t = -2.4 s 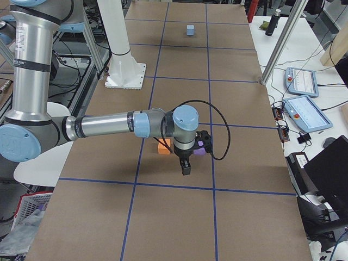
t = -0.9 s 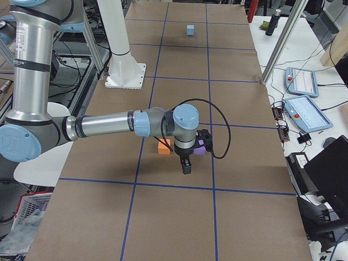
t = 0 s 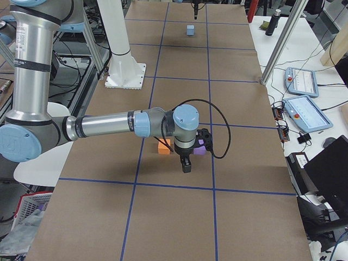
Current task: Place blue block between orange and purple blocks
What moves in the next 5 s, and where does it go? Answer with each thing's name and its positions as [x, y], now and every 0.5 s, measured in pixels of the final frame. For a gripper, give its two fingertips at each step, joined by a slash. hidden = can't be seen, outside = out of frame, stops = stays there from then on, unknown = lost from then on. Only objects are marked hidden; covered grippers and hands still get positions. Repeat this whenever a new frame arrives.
light blue block: [190, 30] [190, 30] [191, 31] [194, 34] [196, 36] [195, 44] [190, 58] [185, 72] hidden hidden hidden
robot's left gripper: [194, 15]/[194, 20] [190, 23]/[190, 28] [188, 26]/[187, 32] [188, 29]/[187, 33] [194, 32]/[193, 35] [190, 45]/[189, 49] [182, 65]/[182, 70] [181, 74]/[180, 79] [186, 67]/[186, 74] [192, 43]/[190, 51] [197, 18]/[193, 24]
robot's right gripper: [181, 152]/[185, 170] [181, 152]/[185, 170] [180, 152]/[185, 170] [180, 152]/[185, 170] [180, 152]/[185, 170] [180, 152]/[185, 170] [180, 152]/[184, 170] [179, 153]/[183, 171] [180, 152]/[185, 170] [185, 138]/[190, 155] [188, 109]/[190, 124]

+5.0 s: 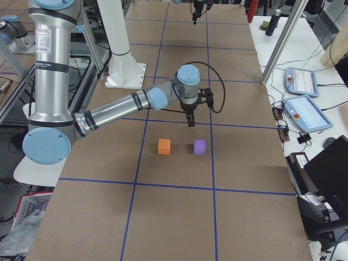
light blue block: hidden [184, 76] [184, 76] [184, 76] [184, 76] [184, 76] [186, 76] [194, 93] [199, 110] [192, 127] [186, 140]
robot's left gripper: [197, 19]/[193, 25] outside/[191, 3] outside outside stops
robot's right gripper: [188, 110]/[190, 125] [187, 83]/[188, 96] [186, 68]/[187, 78] [187, 65]/[188, 74] [184, 69]/[185, 77] [184, 73]/[185, 79] [186, 73]/[187, 78] [195, 81]/[196, 87] [200, 110]/[201, 117] [193, 129]/[193, 138] [186, 138]/[186, 146]

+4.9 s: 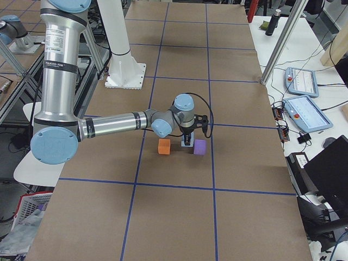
light blue block: [188, 139] [184, 142] [180, 145] stops
robot's right gripper: [189, 136]/[188, 144] [182, 141]/[182, 149] [182, 141]/[181, 150] [182, 135]/[182, 149] [185, 142]/[188, 158] [183, 148]/[187, 166] [181, 150]/[185, 168] stops

